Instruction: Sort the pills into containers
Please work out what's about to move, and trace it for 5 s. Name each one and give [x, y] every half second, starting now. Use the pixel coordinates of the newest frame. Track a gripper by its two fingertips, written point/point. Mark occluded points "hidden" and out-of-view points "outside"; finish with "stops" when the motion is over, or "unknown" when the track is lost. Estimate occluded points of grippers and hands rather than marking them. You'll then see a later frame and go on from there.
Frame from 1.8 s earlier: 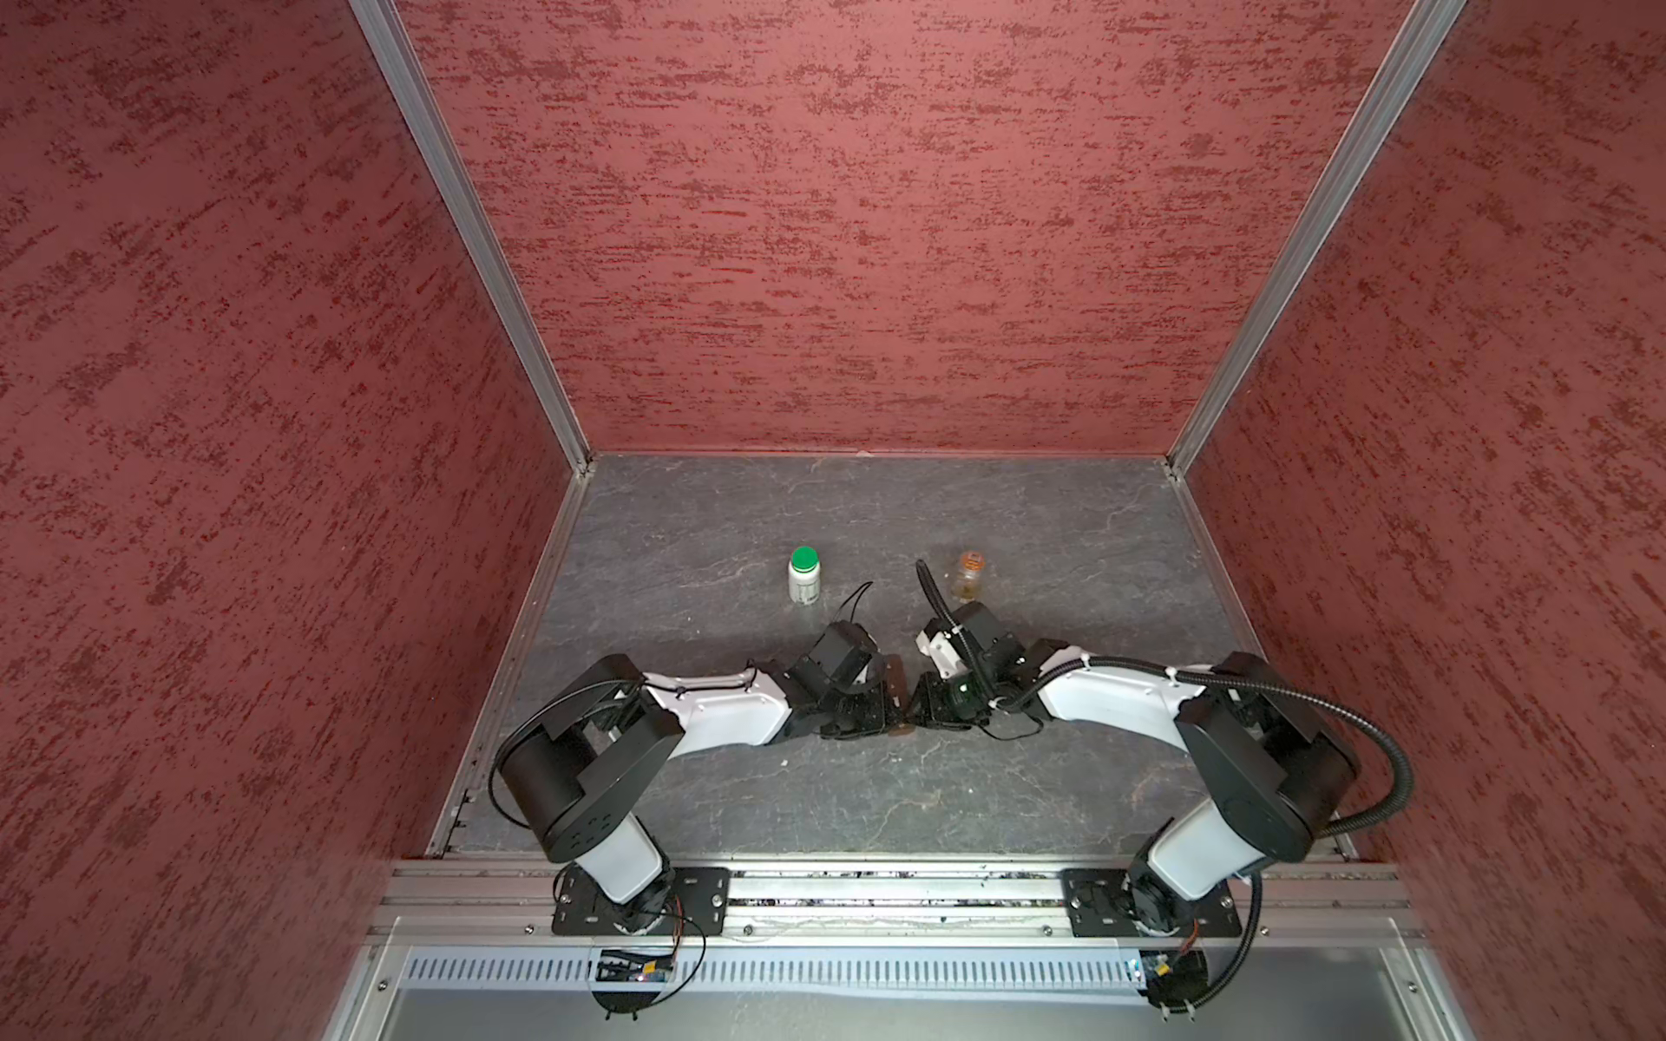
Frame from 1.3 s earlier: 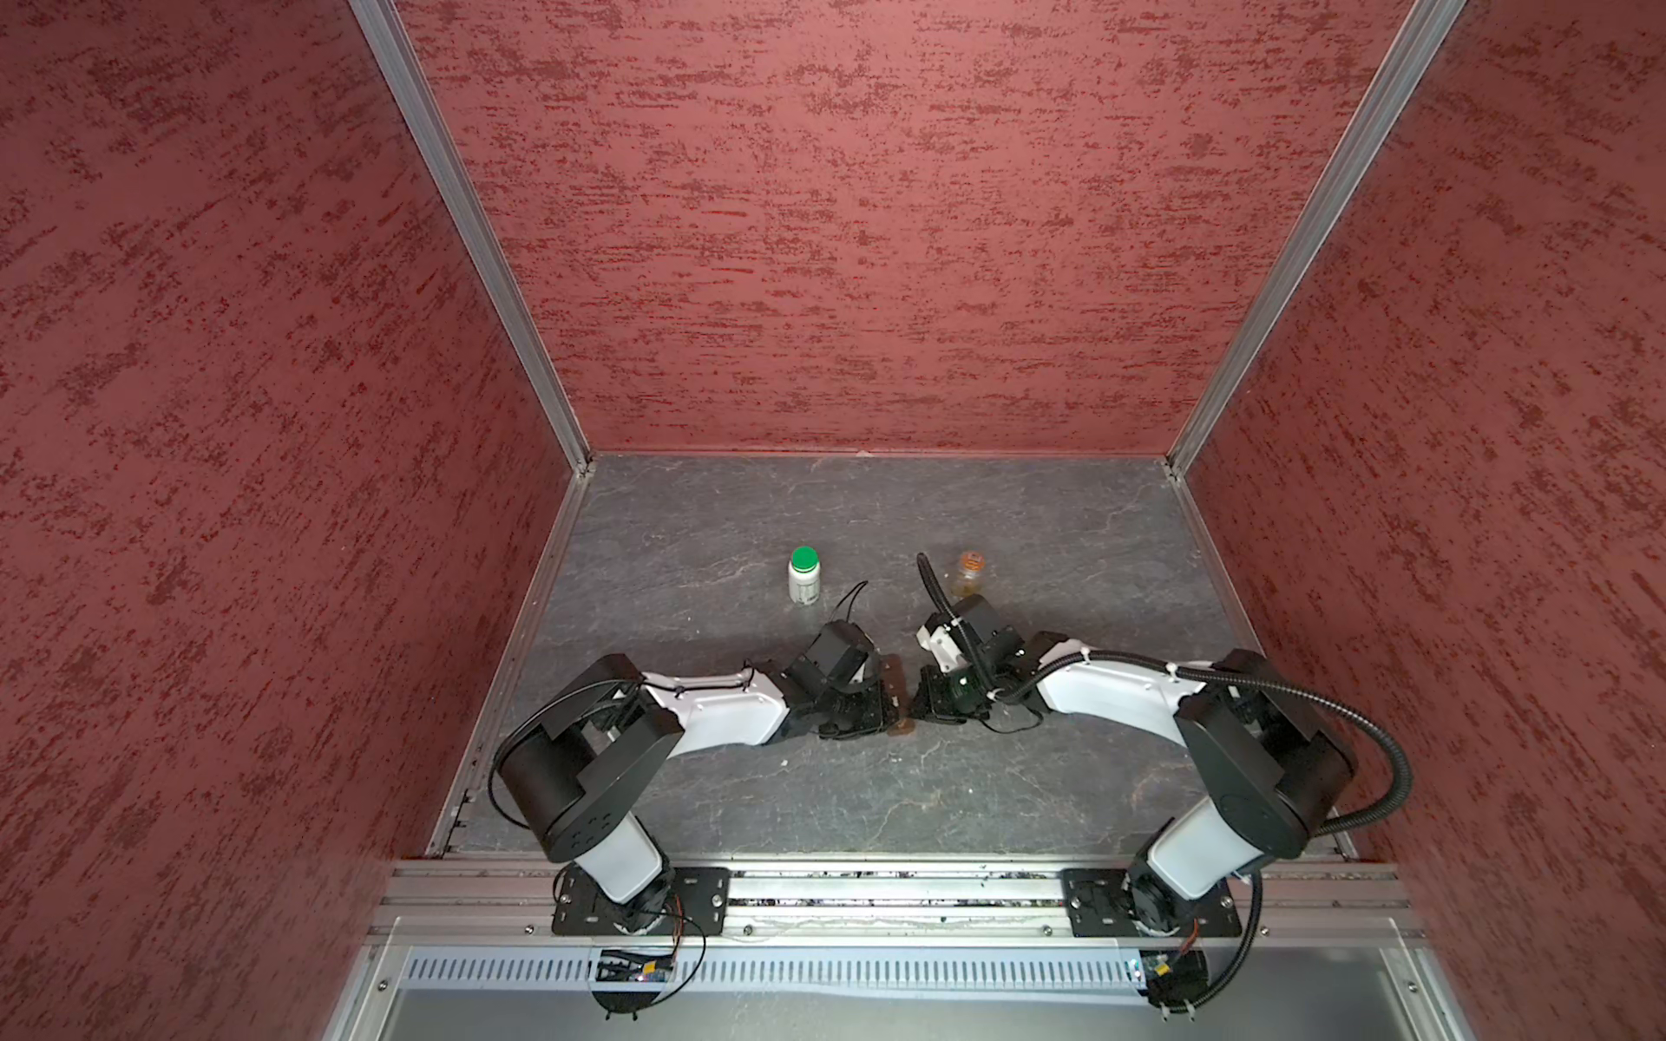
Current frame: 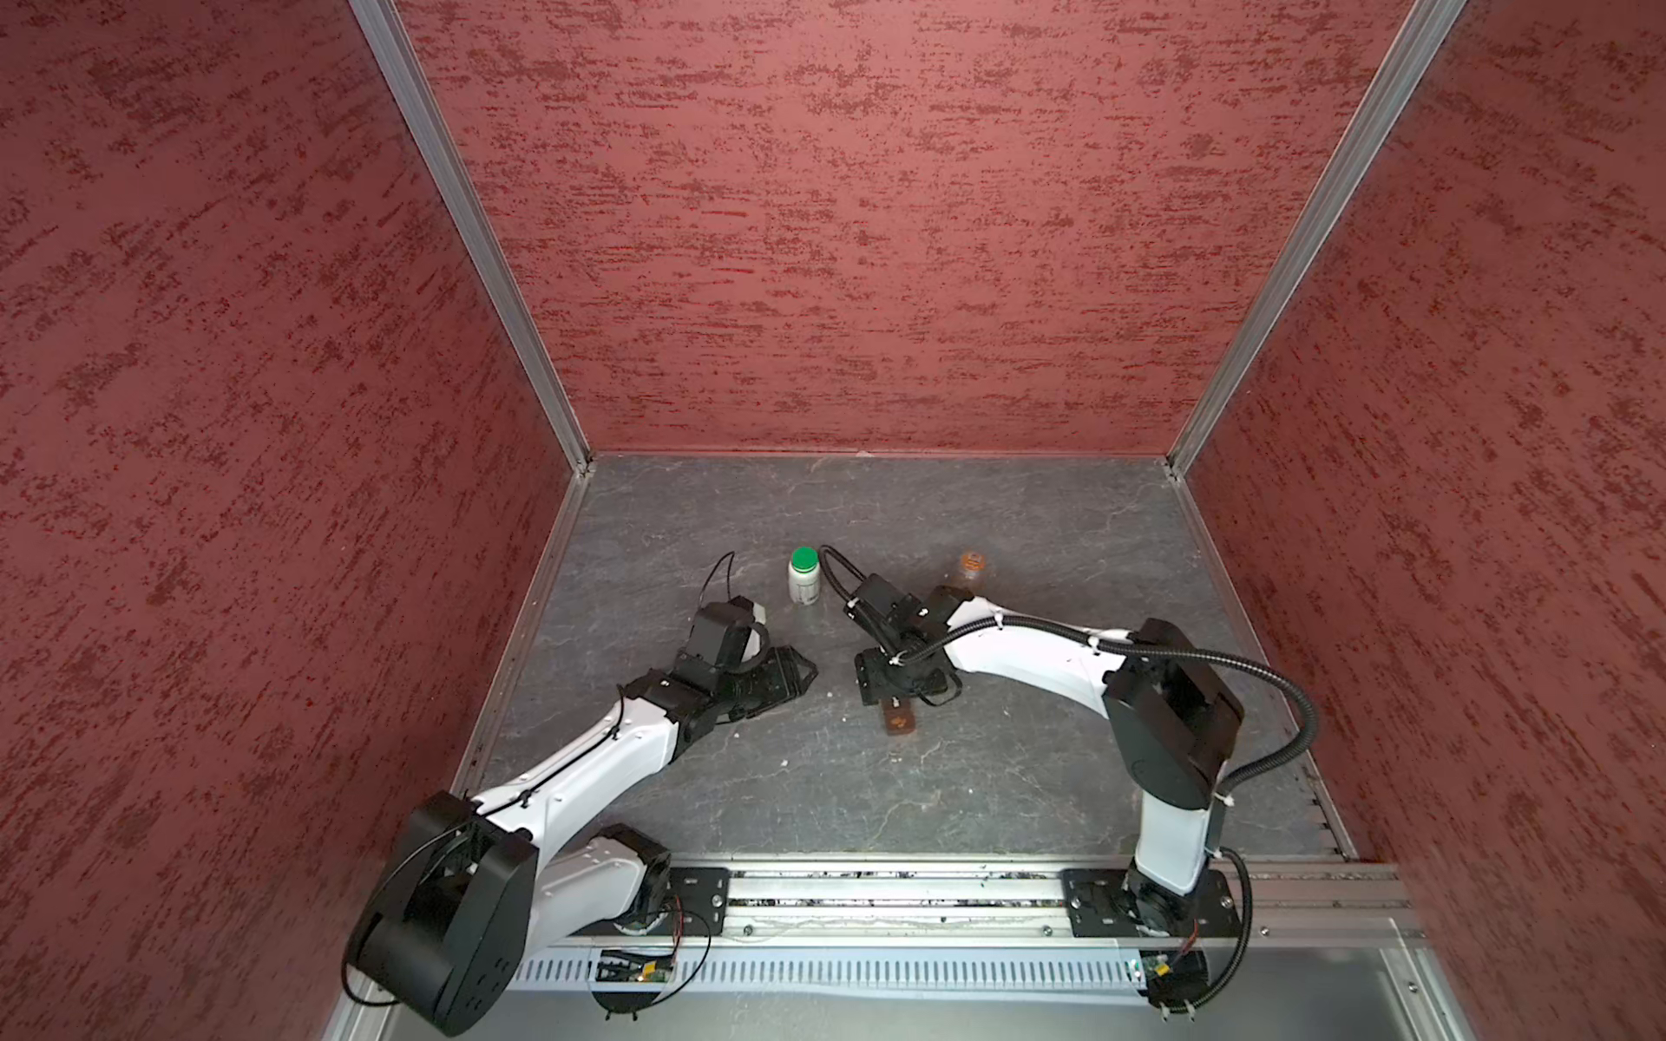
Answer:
robot's left gripper: [786, 684]/[816, 671] [778, 684]/[807, 670] [778, 687]/[808, 674] [787, 683]/[815, 669] [852, 655]/[873, 643] [883, 651]/[903, 641] [892, 659]/[909, 650] stops

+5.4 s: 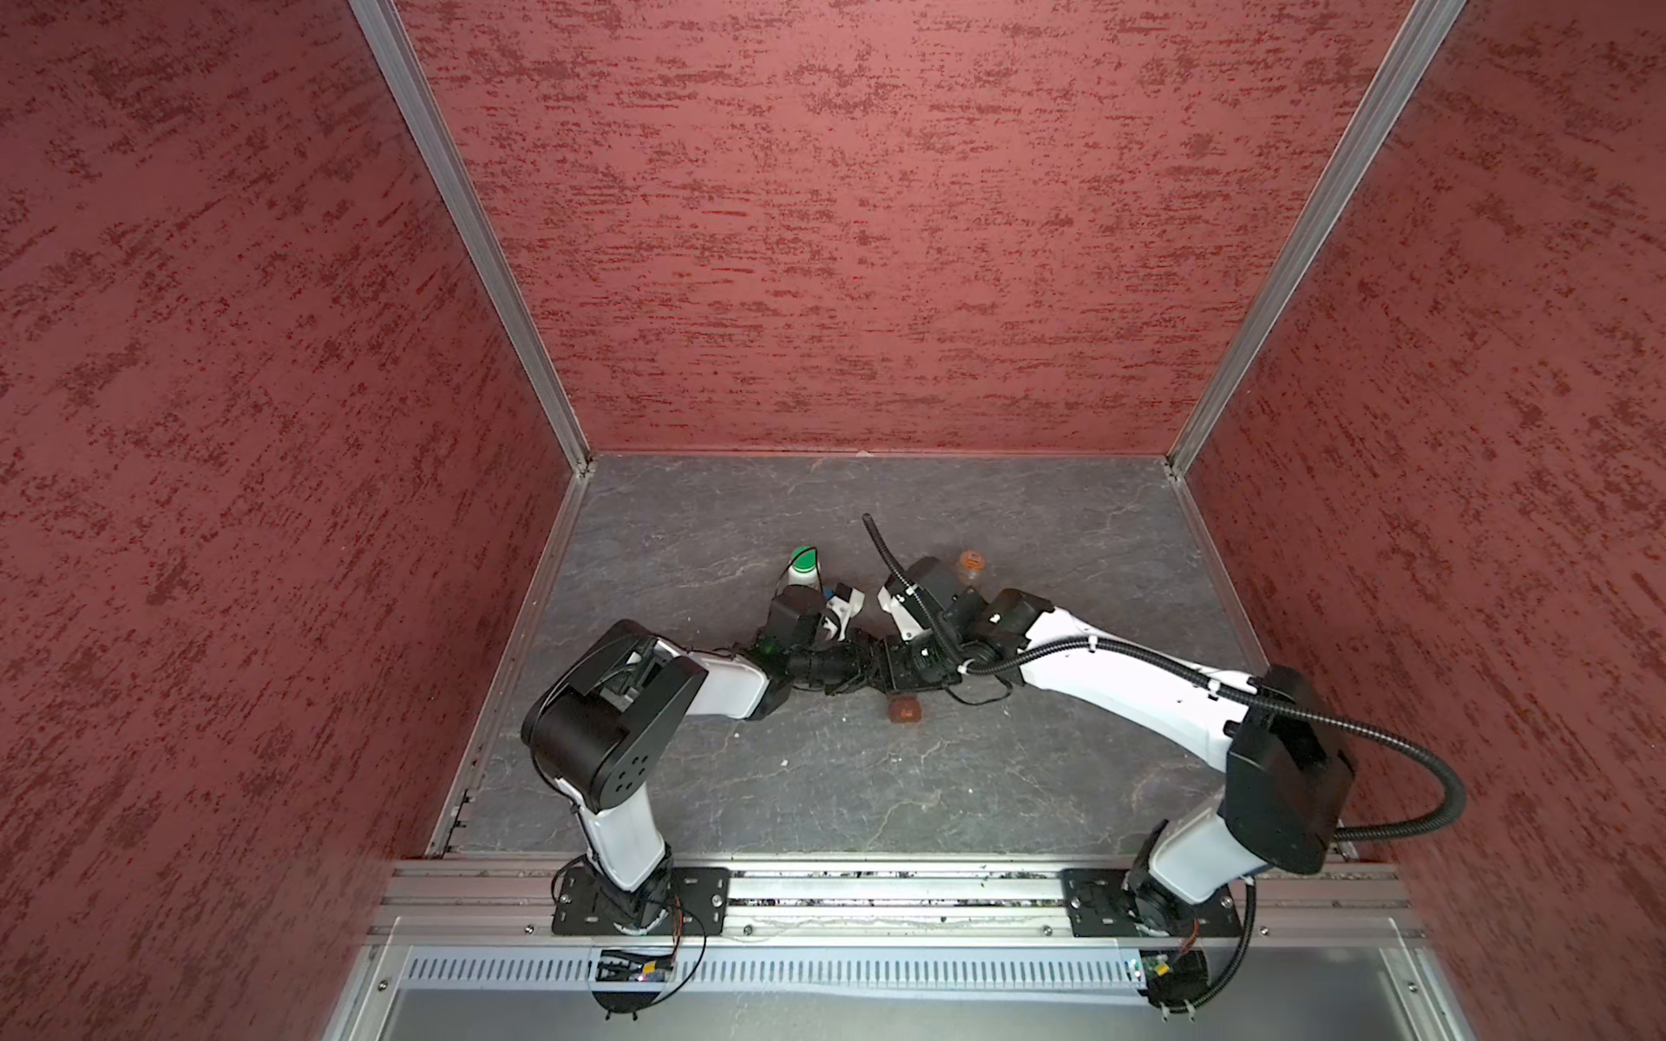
orange bottle cap: [971, 560] hidden hidden hidden hidden hidden [971, 560] [971, 560] hidden hidden [987, 595]
robot's left gripper: [898, 666]/[906, 661] [895, 669]/[903, 663] [902, 676]/[911, 671] [900, 673]/[916, 664] [875, 670]/[896, 657] [842, 624]/[869, 621] [797, 623]/[832, 626] [793, 631]/[829, 634] [792, 630]/[828, 633] [791, 626]/[826, 630] [882, 631]/[914, 671]
robot's right gripper: [866, 682]/[890, 680] [866, 681]/[885, 679] [907, 661]/[931, 660] [920, 661]/[944, 661] [924, 657]/[951, 657] [943, 578]/[988, 582] [956, 549]/[1005, 556] [947, 560]/[991, 565] [957, 567]/[986, 571] [967, 572]/[995, 576] [976, 597]/[1003, 604]

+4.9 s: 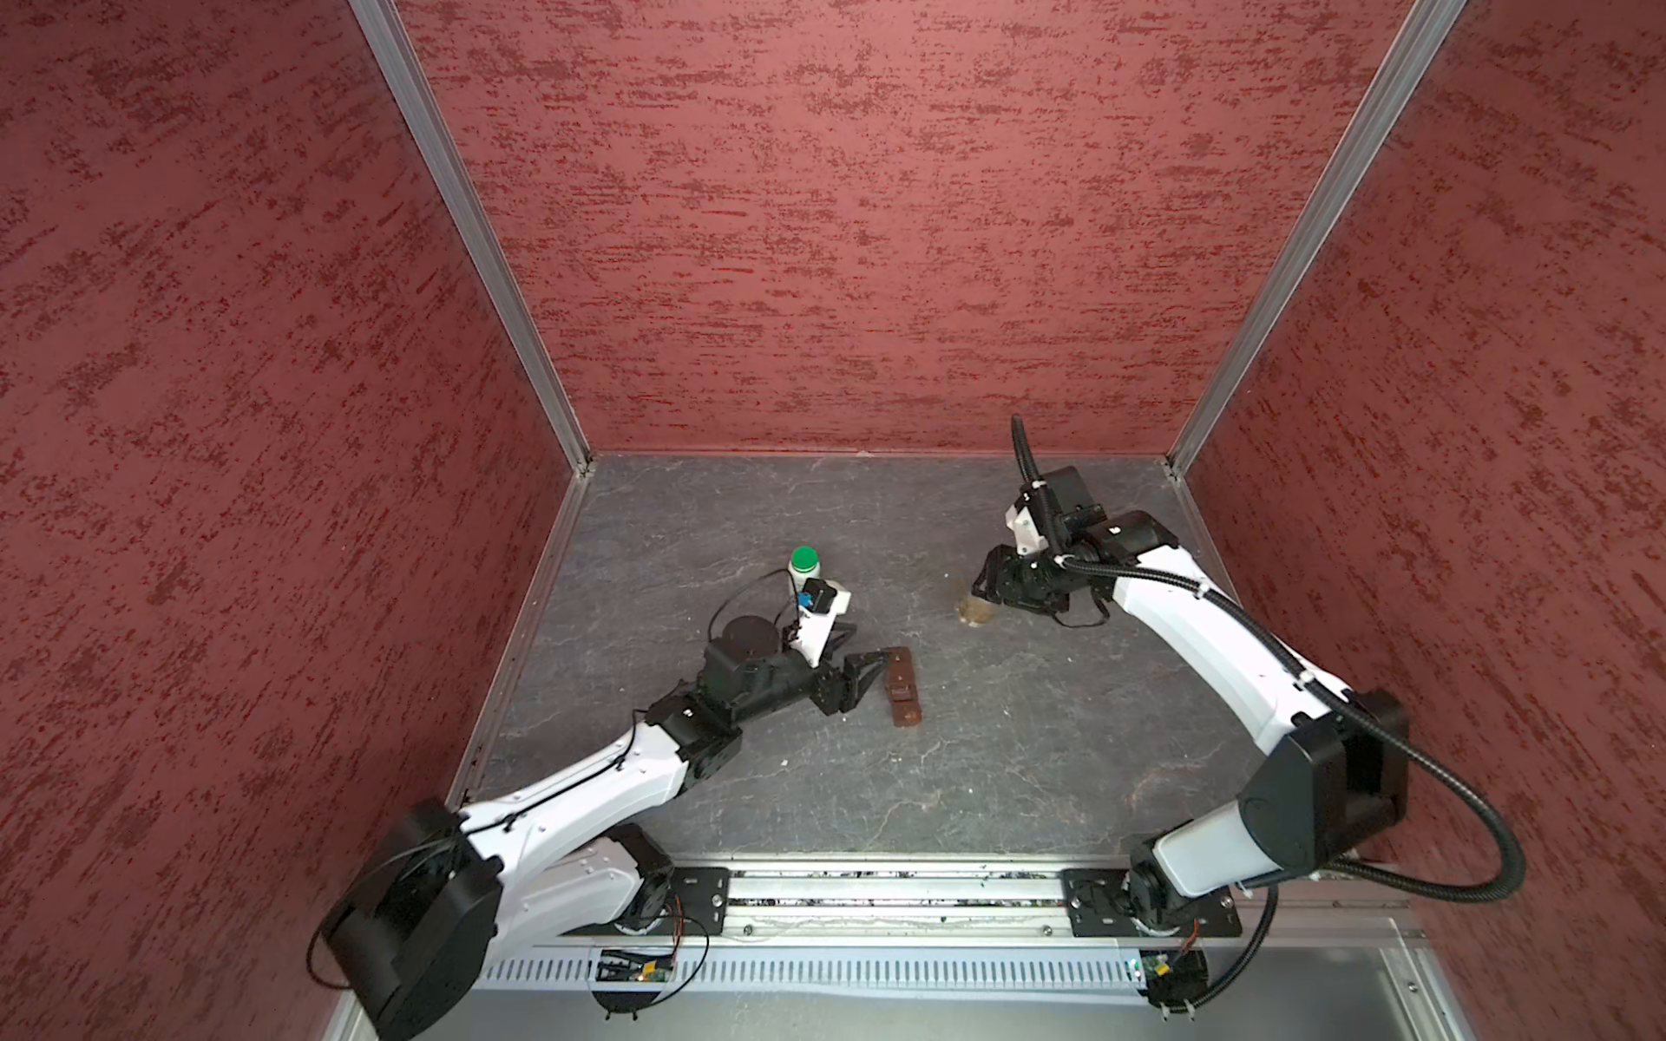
clear pill bottle: [979, 604] [972, 622] [968, 635] [966, 640] [964, 640] [963, 640] [947, 627] [938, 618] [933, 620] [928, 625] [925, 639]
orange bottle cap: [987, 591] [988, 608] [984, 619] [984, 622] [983, 623] [981, 625] [965, 613] [957, 606] [953, 610] [947, 613] [942, 628]
robot's left gripper: [857, 629]/[889, 657] [934, 613]/[960, 673] [958, 618]/[974, 670] [959, 622]/[971, 665] [960, 626]/[971, 664] [961, 628]/[971, 665] [927, 621]/[944, 654] [910, 606]/[933, 637] [915, 612]/[936, 644] [915, 612]/[936, 644] [925, 630]/[935, 666]
robot's right gripper: [976, 590]/[1005, 597] [974, 611]/[1000, 618] [971, 619]/[996, 626] [969, 623]/[993, 630] [966, 628]/[990, 635] [966, 630]/[990, 637] [979, 600]/[1016, 616] [963, 579]/[991, 603] [936, 601]/[963, 621] [940, 611]/[961, 623] [932, 640]/[952, 633]

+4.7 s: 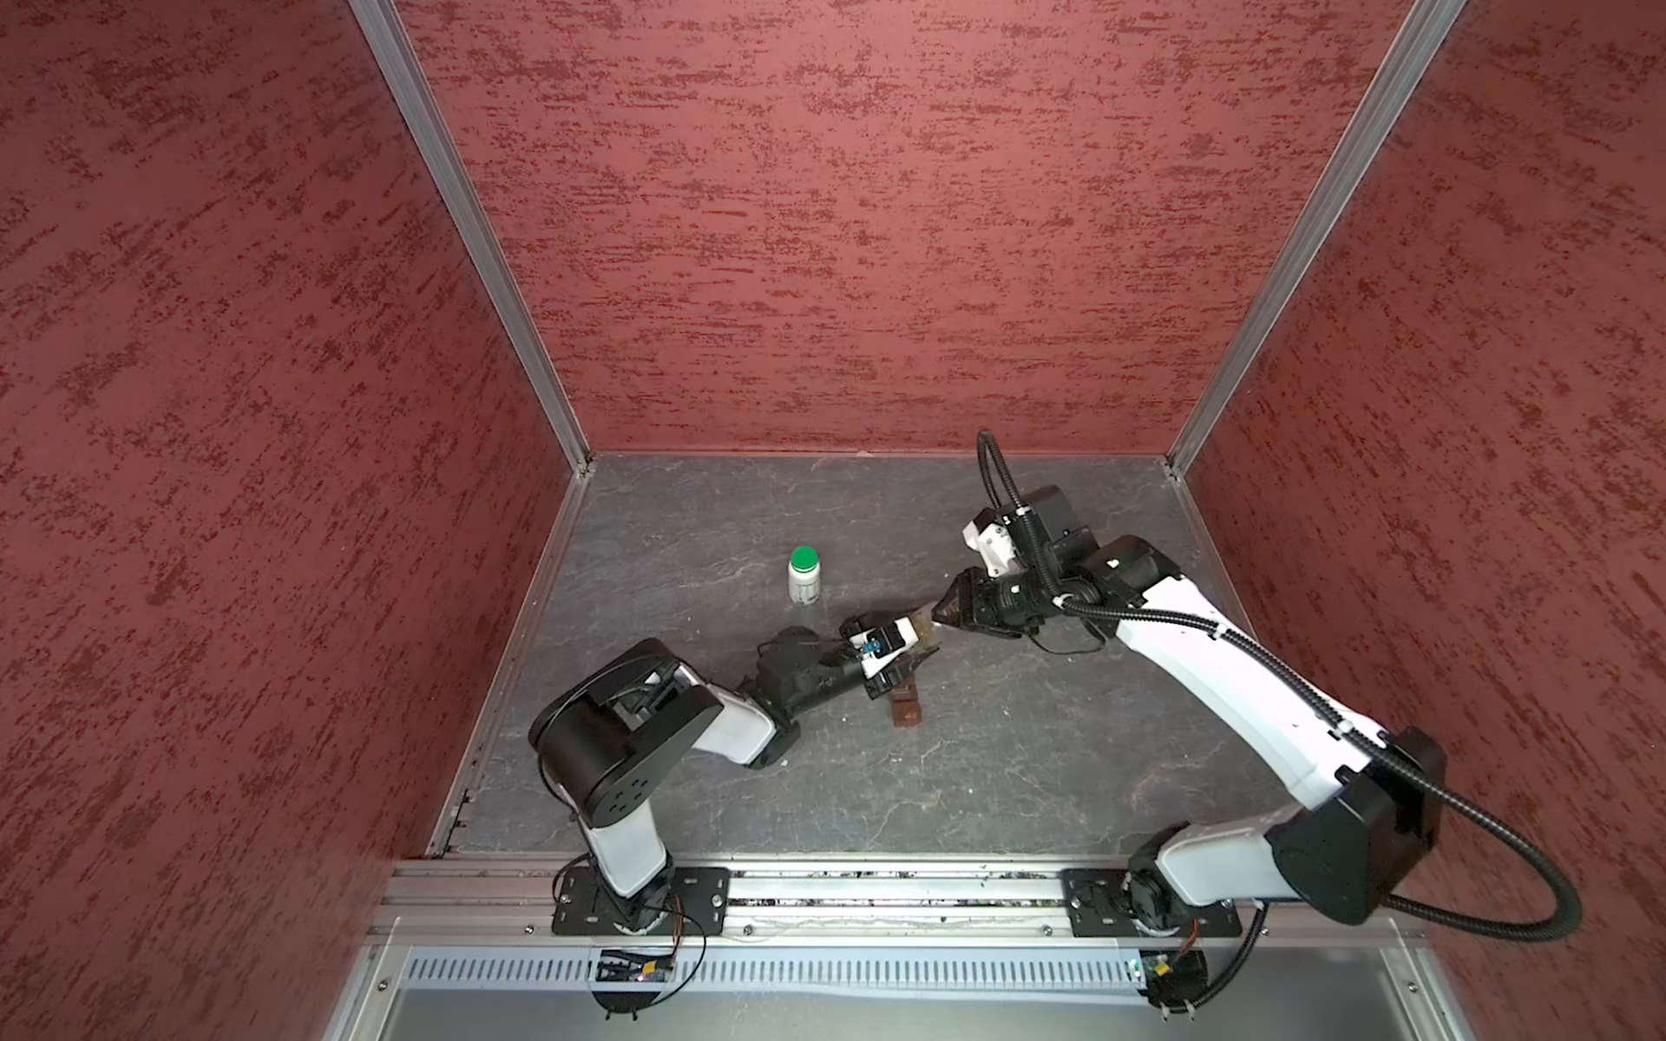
robot's right gripper: [933, 618]/[955, 622] [932, 653]/[955, 638] [932, 615]/[981, 595] [949, 570]/[989, 592] [938, 574]/[967, 594] [937, 587]/[956, 599] [933, 616]/[955, 618] [936, 653]/[965, 638] [956, 591]/[1005, 585] [962, 573]/[998, 596] [941, 585]/[972, 608]

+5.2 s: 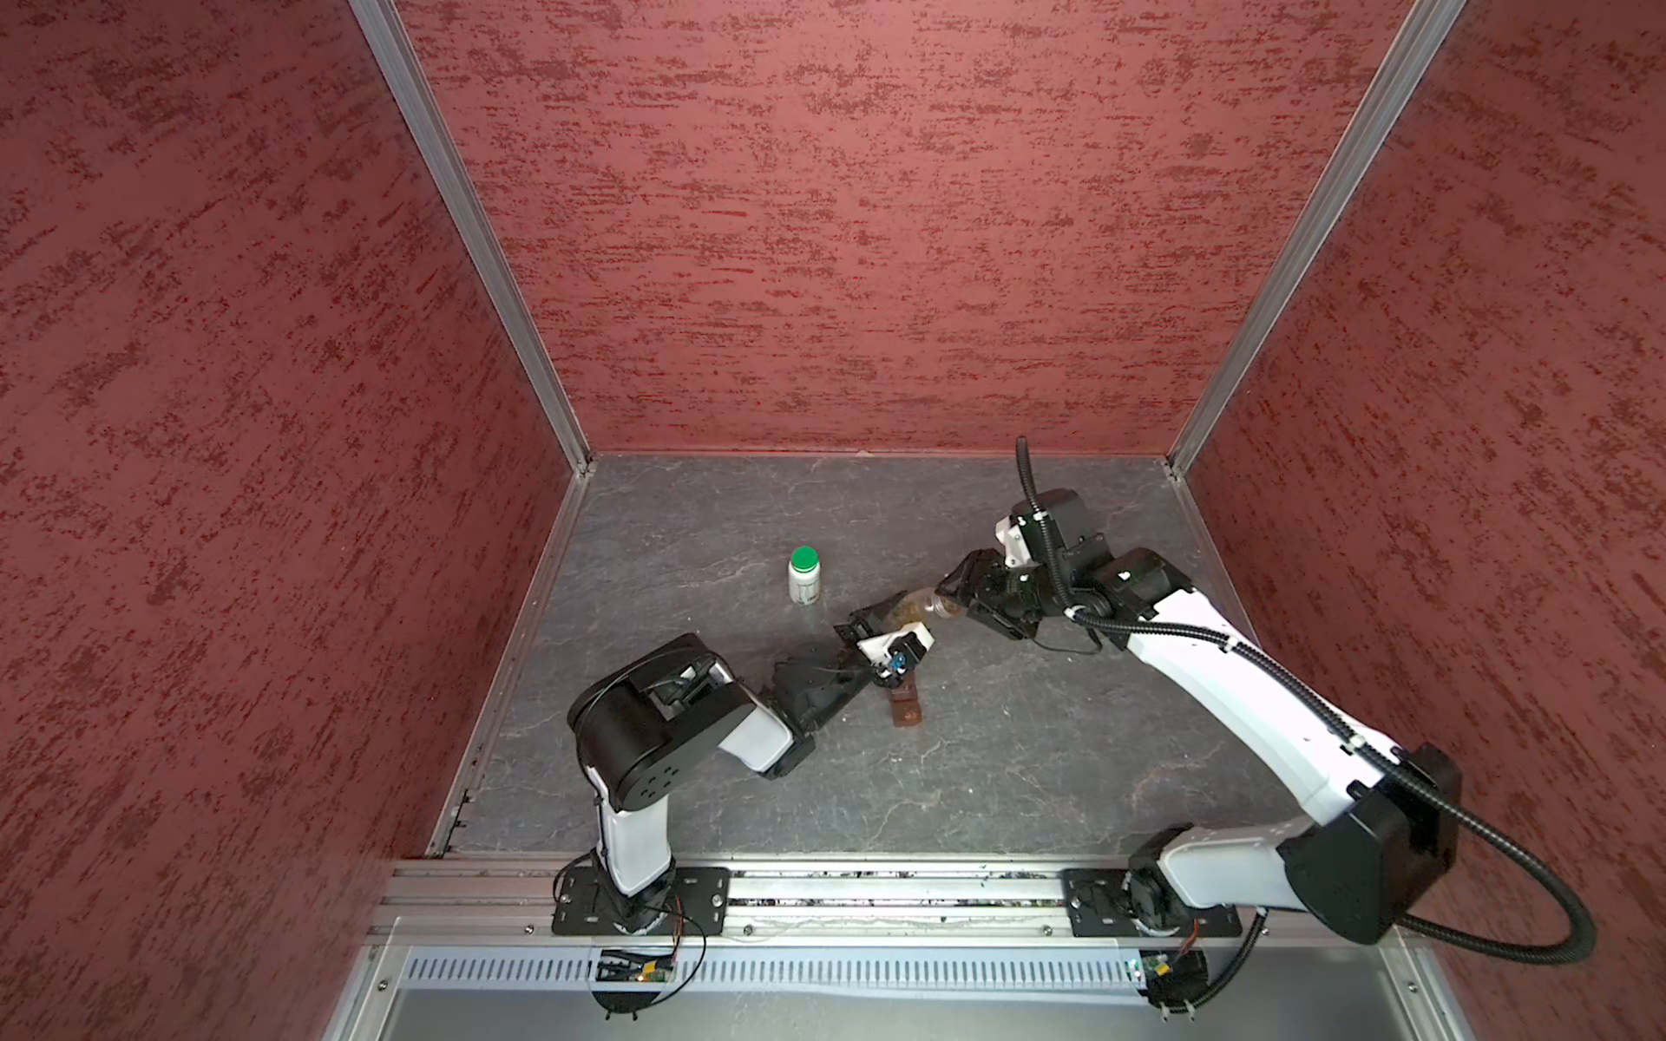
clear pill bottle: [924, 609] [921, 612] [923, 632] [929, 651] [929, 651] [930, 646] [931, 620] [921, 593] [926, 604] stops
orange bottle cap: [950, 601] [945, 601] [945, 621] [950, 640] [950, 640] [948, 635] [948, 607] [942, 583] [950, 595] stops
robot's left gripper: [906, 594]/[927, 623] [908, 595]/[929, 624] [918, 614]/[932, 650] [928, 638]/[938, 675] [929, 639]/[938, 676] [929, 640]/[938, 677] [913, 607]/[929, 640] [904, 583]/[924, 612] stops
robot's right gripper: [938, 589]/[967, 610] [934, 597]/[955, 611] [934, 626]/[955, 623] [943, 649]/[962, 637] [943, 650]/[962, 636] [935, 654]/[970, 630] [961, 570]/[998, 576] [953, 575]/[984, 601] [942, 578]/[969, 602] stops

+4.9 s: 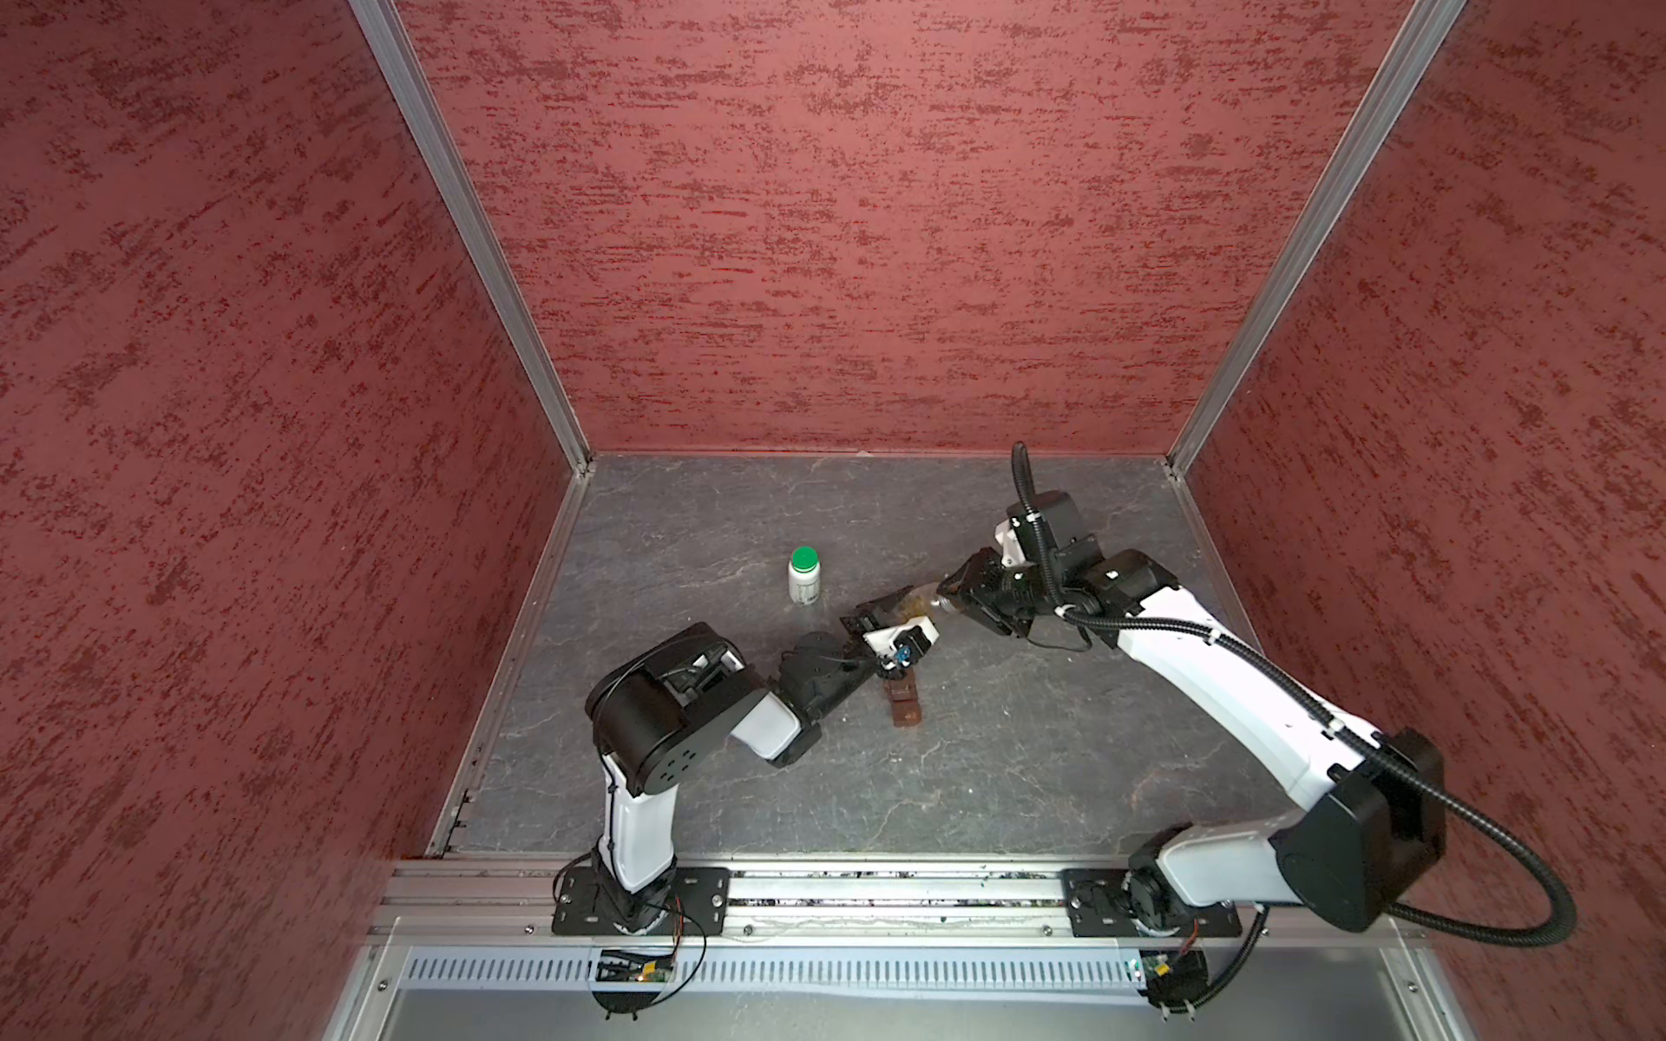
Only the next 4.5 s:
clear pill bottle: [921, 604] [924, 619] [943, 644] [952, 655] [940, 651] [903, 647] [883, 652] [882, 661] [888, 672] [895, 666]
orange bottle cap: [947, 593] [950, 609] [969, 637] [980, 650] [981, 645] hidden hidden hidden [1005, 651] [1005, 651]
robot's left gripper: [912, 588]/[931, 617] [917, 604]/[934, 635] [939, 630]/[951, 666] [939, 641]/[950, 678] [919, 641]/[931, 677] [887, 637]/[904, 671] [864, 639]/[885, 674] [861, 655]/[881, 689] [865, 667]/[883, 702] [878, 665]/[895, 699]
robot's right gripper: [941, 589]/[960, 605] [942, 611]/[963, 618] [964, 655]/[980, 642] [968, 667]/[982, 649] [970, 666]/[984, 646] [1001, 625]/[1022, 617] [1004, 666]/[1027, 670] [1003, 668]/[1027, 672] [988, 649]/[1026, 656] [1001, 607]/[1041, 617]

